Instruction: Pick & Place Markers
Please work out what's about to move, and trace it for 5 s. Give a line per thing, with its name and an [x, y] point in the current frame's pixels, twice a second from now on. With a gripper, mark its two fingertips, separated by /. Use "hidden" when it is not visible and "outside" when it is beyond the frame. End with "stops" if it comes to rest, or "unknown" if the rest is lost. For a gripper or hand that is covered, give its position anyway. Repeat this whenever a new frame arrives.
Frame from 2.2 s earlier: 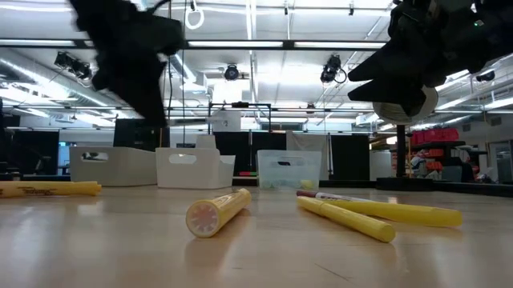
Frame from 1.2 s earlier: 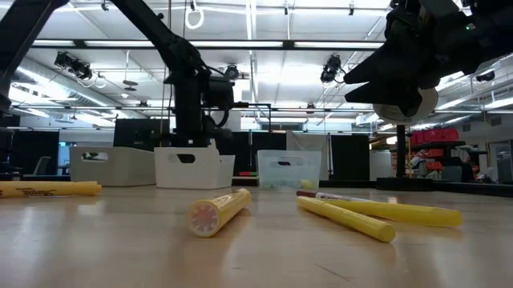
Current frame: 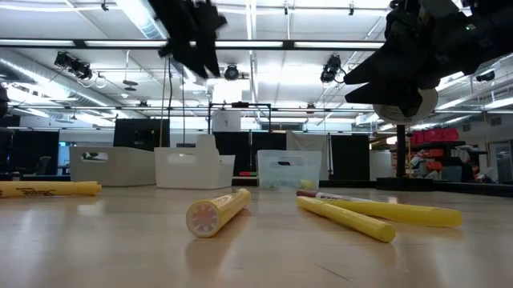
dark red marker: [337, 198] [337, 198] [337, 198] [337, 198] [337, 198] [337, 198] [337, 198] [336, 198] [331, 198] [327, 199] [326, 199]
robot's left gripper: [207, 81]/[218, 78] [177, 20]/[181, 15] [135, 105]/[140, 98] [153, 133]/[158, 126] [153, 134]/[157, 127] [153, 134]/[157, 127] [153, 134]/[157, 127] [153, 134]/[157, 127] [138, 149]/[133, 142] [132, 152]/[124, 144] [132, 152]/[124, 144]
robot's right gripper: [344, 81]/[346, 98] [345, 84]/[346, 100] [352, 95]/[349, 108] [340, 136]/[337, 145] [323, 95]/[321, 109] [320, 97]/[319, 109] [325, 125]/[323, 135] [325, 145]/[326, 151] [331, 191]/[333, 188] [328, 202]/[331, 200] [337, 209]/[338, 209]

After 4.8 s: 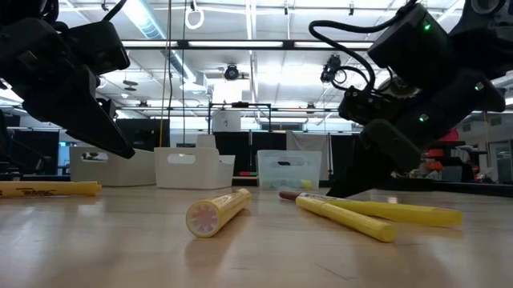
dark red marker: [325, 199] [327, 199] [330, 198] [330, 198] [343, 197] [330, 183] [312, 68] [307, 22] [301, 22] [257, 32] [202, 95]
robot's left gripper: [132, 152]/[124, 144] [133, 152]/[124, 144] [137, 149]/[131, 140] [151, 136]/[156, 125] [154, 135]/[160, 123] [174, 122]/[179, 111] [219, 9]/outside outside outside outside [211, 91]/[212, 91]
robot's right gripper: [336, 209]/[337, 207] [329, 187]/[329, 187] [314, 152]/[315, 153] [303, 192]/[306, 191] [322, 209]/[323, 204] [304, 184]/[304, 183] outside outside outside [289, 34]/[286, 47] [297, 53]/[298, 61]

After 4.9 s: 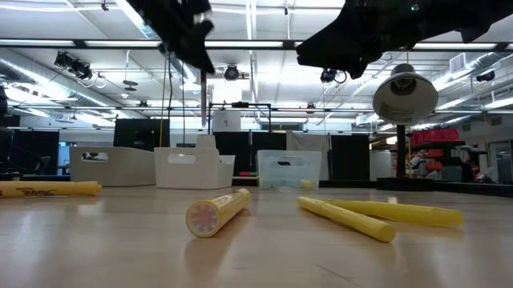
dark red marker: [204, 82] [197, 134] hidden hidden hidden hidden hidden hidden hidden hidden hidden
orange highlighter: [48, 189] [48, 189] [48, 189] [48, 189] [48, 189] [48, 189] [48, 189] [40, 189] [46, 190] [159, 105] [214, 44]
robot's left gripper: [212, 70]/[213, 70] [203, 144]/[205, 144] [202, 157]/[205, 156] [199, 125]/[207, 122] [198, 11]/outside [57, 132]/[50, 118] [87, 159]/[82, 154] [62, 192]/[63, 195] [83, 197]/[84, 197] [193, 98]/[195, 92] outside
robot's right gripper: [297, 51]/[298, 60] [297, 55]/[298, 62] [298, 56]/[298, 64] [298, 56]/[299, 64] [295, 65]/[296, 73] [281, 70]/[282, 79] [281, 71]/[282, 79] [280, 70]/[281, 78] [280, 70]/[281, 78] [279, 81]/[280, 89] [233, 14]/[238, 41]

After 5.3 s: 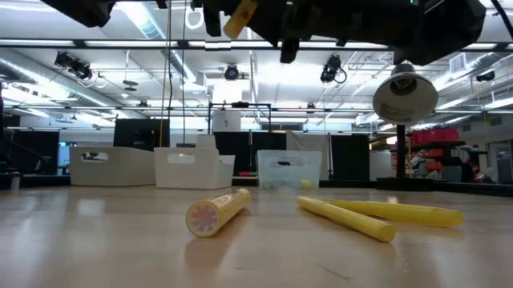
orange highlighter: [246, 8] [270, 37] [283, 84] [276, 145] [283, 169] [288, 184] stops
yellow highlighter: [346, 218] [346, 218] [346, 218] [346, 218] [346, 218] [346, 218] [346, 218] [350, 217] [332, 219] [305, 214] [301, 213]
yellow highlighter: [392, 212] [392, 212] [392, 212] [392, 212] [392, 212] [392, 212] [392, 212] [388, 211] [352, 214] [369, 215] [390, 216]
robot's left gripper: outside [256, 3]/outside [211, 61]/[217, 54] [211, 62]/[217, 55] [210, 62]/[217, 55] [211, 62]/[216, 54] [211, 63]/[216, 53] [213, 66]/[220, 57] stops
robot's right gripper: outside/[226, 6] [261, 50]/[263, 53] [273, 104]/[275, 106] [270, 155]/[275, 158] [275, 159]/[281, 163] [276, 80]/[278, 83] [366, 95]/[361, 101] [397, 203]/[356, 198] [389, 211]/[358, 202] [379, 191]/[348, 188] [387, 212]/[360, 207]

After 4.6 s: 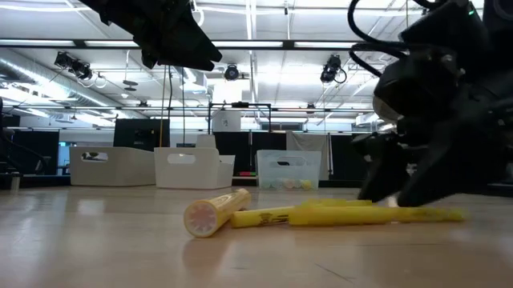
orange highlighter: [217, 211] [217, 211] [223, 211] [223, 211] [167, 206] [133, 204] [98, 202] [64, 199] [72, 200] [80, 200] [84, 201]
yellow highlighter: [301, 213] [301, 213] [301, 214] [301, 214] [321, 206] [316, 178] [310, 150] [305, 122] [306, 122] [306, 121] [287, 120]
yellow highlighter: [378, 215] [393, 216] [399, 217] stops
robot's left gripper: [213, 66]/[220, 57] [213, 66]/[220, 57] [213, 66]/[220, 57] [213, 66]/[220, 57] [213, 66]/[220, 57] [234, 79]/[242, 69] [270, 93]/[280, 83] [278, 105]/[286, 99] [279, 130]/[285, 126] [289, 119]/[294, 116] [290, 117]/[292, 116]
robot's right gripper: [397, 205]/[361, 202] [373, 198]/[349, 194] [370, 188]/[342, 182] [360, 222]/[331, 213] [370, 224]/[362, 223] [342, 135]/[339, 136] [337, 134]/[335, 134] [334, 129]/[332, 130] stops

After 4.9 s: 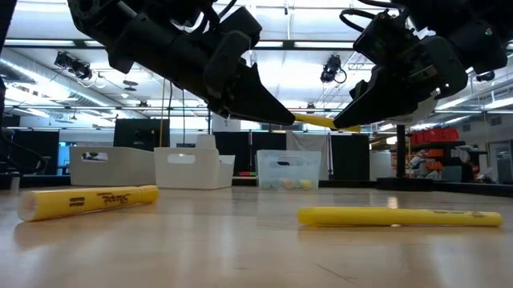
orange highlighter: [87, 201] [75, 200] [68, 200] [82, 201] [71, 200] [69, 200] [68, 199] [67, 197] [68, 194] [258, 34] [270, 45]
yellow highlighter: [306, 120] [212, 122] [136, 123] hidden hidden hidden hidden hidden hidden hidden hidden
robot's left gripper: [291, 118]/[292, 117] [213, 106]/[215, 106] [124, 121]/[126, 121] [116, 145]/[120, 147] [124, 138]/[134, 142] [145, 114]/[147, 114] [113, 168]/[111, 160] [106, 211]/[109, 217] [128, 202]/[129, 204] [283, 14]/[284, 5] outside
robot's right gripper: [334, 126]/[331, 127] [338, 113]/[335, 117] [329, 100]/[327, 104] [329, 100]/[327, 103] [329, 100]/[327, 103] [325, 115]/[323, 119] [317, 104]/[315, 109] [317, 105]/[316, 110] [317, 105]/[316, 110] [307, 83]/[305, 91] [247, 8]/[248, 31]

